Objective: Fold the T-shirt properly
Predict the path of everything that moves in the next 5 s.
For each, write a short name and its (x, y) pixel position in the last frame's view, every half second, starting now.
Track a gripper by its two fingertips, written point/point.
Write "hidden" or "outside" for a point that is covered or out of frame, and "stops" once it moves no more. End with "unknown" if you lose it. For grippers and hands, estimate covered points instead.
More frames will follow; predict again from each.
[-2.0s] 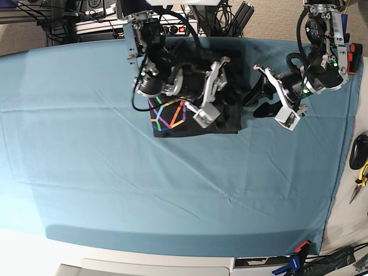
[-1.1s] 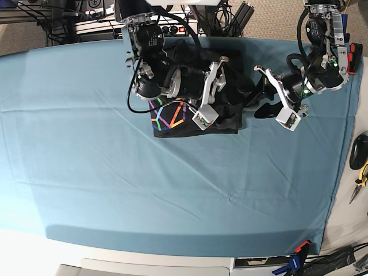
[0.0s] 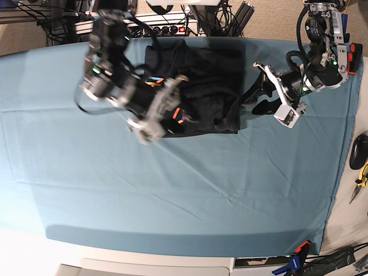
robot's left gripper: (256, 112)/(246, 104) (255, 113)/(245, 104) (255, 113)/(245, 105) (255, 113)/(245, 105) (255, 113)/(245, 105) (257, 114)/(247, 106) (258, 114)/(248, 106) (258, 114)/(248, 106) (258, 114)/(248, 106) (265, 116)/(254, 110) (271, 87)/(256, 80)
robot's right gripper: (198, 112)/(185, 123) (158, 93)/(158, 93) (152, 83)/(152, 83) (202, 68)/(202, 68) (230, 57)/(230, 57) (194, 109)/(177, 120) (148, 128)/(131, 129) (164, 131)/(151, 128) (183, 124)/(170, 124) (175, 123)/(173, 123) (174, 123)/(172, 123)

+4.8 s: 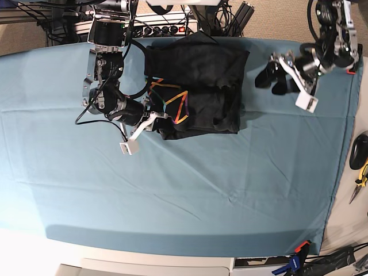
black T-shirt with colorful lines: (197, 87) (196, 87) (196, 87) (195, 87) (194, 87) (191, 101) (195, 100) (180, 94) (165, 90) (172, 93) (180, 97)
robot's left gripper: (276, 95)/(260, 89) (247, 71)/(232, 64) (243, 67)/(228, 61) (232, 66)/(218, 60) (222, 66)/(220, 64) (241, 97)/(238, 96) (239, 122)/(236, 121) (217, 115)/(214, 112) (221, 120)/(219, 118) (225, 129)/(222, 127) (221, 141)/(219, 140)
robot's right gripper: (174, 123)/(172, 123) (174, 123)/(172, 123) (174, 123)/(172, 123) (174, 123)/(172, 123) (174, 123)/(172, 123) (154, 124)/(152, 124) (162, 99)/(160, 99) (158, 79)/(155, 80) (118, 77)/(115, 76) (141, 73)/(138, 73) (154, 70)/(151, 70)

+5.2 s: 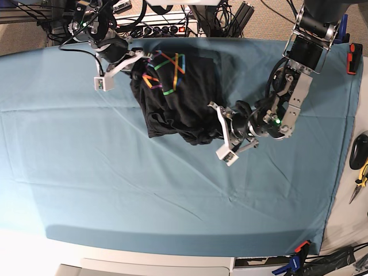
black T-shirt with colorful lines: (178, 96) (176, 95) (176, 95) (180, 97) (181, 98) (181, 98) (179, 98) (177, 103) (173, 110) (175, 107) (175, 106)
robot's left gripper: (212, 134)/(209, 132) (210, 132)/(207, 130) (225, 140)/(213, 131) (263, 155)/(249, 150) (263, 132)/(250, 127) (262, 131)/(249, 126) (261, 131)/(248, 126) (261, 131)/(248, 127) (261, 131)/(248, 126) (261, 130)/(248, 126) (283, 109)/(271, 104)
robot's right gripper: (148, 72)/(145, 72) (146, 73)/(142, 73) (110, 100)/(93, 100) (112, 129)/(94, 129) (145, 132)/(133, 132) (164, 124)/(151, 125) (148, 127)/(148, 127) (139, 135)/(138, 135) (133, 159)/(132, 159) (132, 151)/(119, 152) (94, 105)/(84, 104)

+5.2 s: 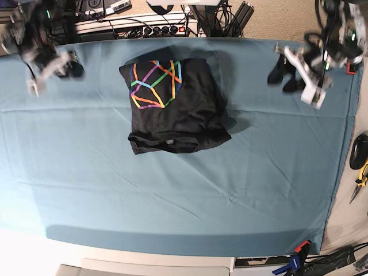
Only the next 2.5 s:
robot's left gripper: (287, 91)/(273, 84) (314, 37)/(300, 31) outside outside outside (235, 7)/(234, 6)
robot's right gripper: (84, 71)/(73, 71) (57, 18)/(45, 21) outside outside (140, 10)/(130, 6) (135, 6)/(134, 6)

